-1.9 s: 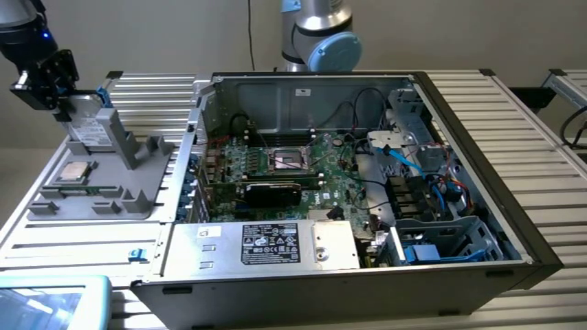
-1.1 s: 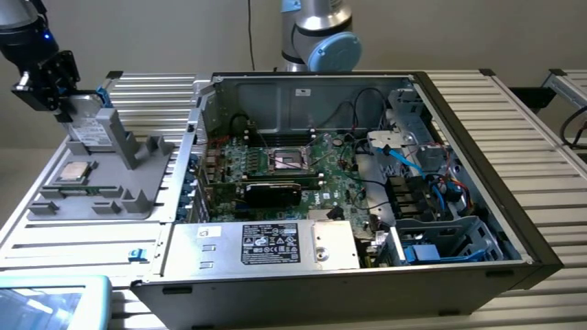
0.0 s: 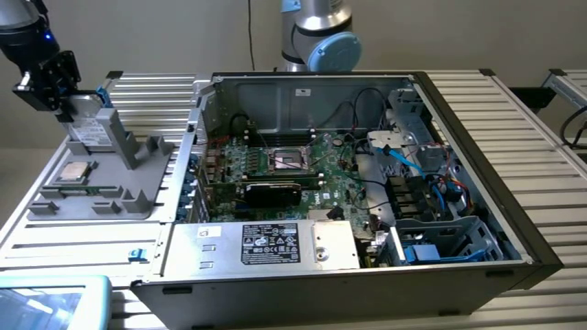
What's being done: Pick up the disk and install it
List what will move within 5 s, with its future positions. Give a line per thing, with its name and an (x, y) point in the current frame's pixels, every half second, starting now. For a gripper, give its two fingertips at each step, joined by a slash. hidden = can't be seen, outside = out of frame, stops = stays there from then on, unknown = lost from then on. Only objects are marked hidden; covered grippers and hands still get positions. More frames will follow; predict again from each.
hard disk in blue caddy: (93, 122) (92, 122) (92, 122) (91, 121) (88, 115) (85, 110) (82, 104) (78, 96) (74, 86) (70, 76) (68, 67)
gripper: (81, 111)/(71, 125) (80, 114)/(73, 123) (80, 115)/(73, 124) (78, 113)/(72, 122) (77, 109)/(70, 118) (74, 103)/(67, 112) (70, 96)/(62, 105) (65, 88)/(57, 96) (59, 78)/(51, 87) (54, 69)/(46, 77) (53, 59)/(44, 67)

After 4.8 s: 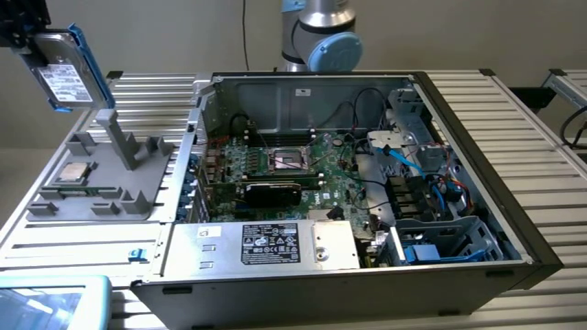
hard disk in blue caddy: (67, 70) (70, 63) (73, 56) (78, 49) (83, 44) (90, 39) (97, 34) (105, 29) (113, 24) (119, 21) (123, 21)
gripper: (53, 63)/(44, 71) (54, 54)/(45, 62) (58, 47)/(49, 56) (63, 42)/(54, 50) (69, 36)/(60, 44) (74, 31)/(66, 38) (81, 24)/(72, 32) (88, 18)/(80, 26) (96, 13)/(88, 20) (105, 8)/(97, 15) (110, 6)/(102, 13)

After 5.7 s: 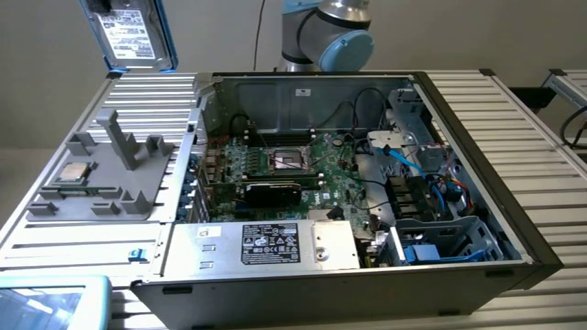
hard disk in blue caddy: (128, 21) (136, 23) (148, 25) (160, 26) (173, 26) (180, 27) (183, 27) (186, 27) (198, 26) (209, 27) (218, 30)
gripper: (112, 8)/(103, 16) (119, 10)/(111, 17) (129, 10)/(122, 18) (143, 12)/(136, 20) (157, 13)/(150, 21) (165, 13)/(160, 21) (167, 13)/(161, 21) (168, 13)/(162, 21) (180, 13)/(175, 21) (192, 13)/(187, 22) (201, 17)/(197, 25)

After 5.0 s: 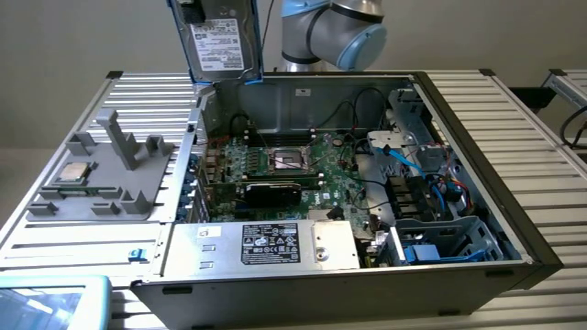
hard disk in blue caddy: (218, 30) (227, 35) (236, 39) (245, 44) (255, 49) (269, 52) (281, 57) (291, 63) (303, 70) (318, 75) (336, 79)
gripper: (201, 17)/(197, 25) (211, 20)/(207, 29) (220, 25)/(216, 34) (227, 29)/(224, 38) (238, 33)/(235, 42) (251, 35)/(249, 45) (263, 39)/(261, 50) (272, 45)/(271, 56) (283, 51)/(282, 63) (296, 57)/(296, 69) (313, 61)/(315, 74)

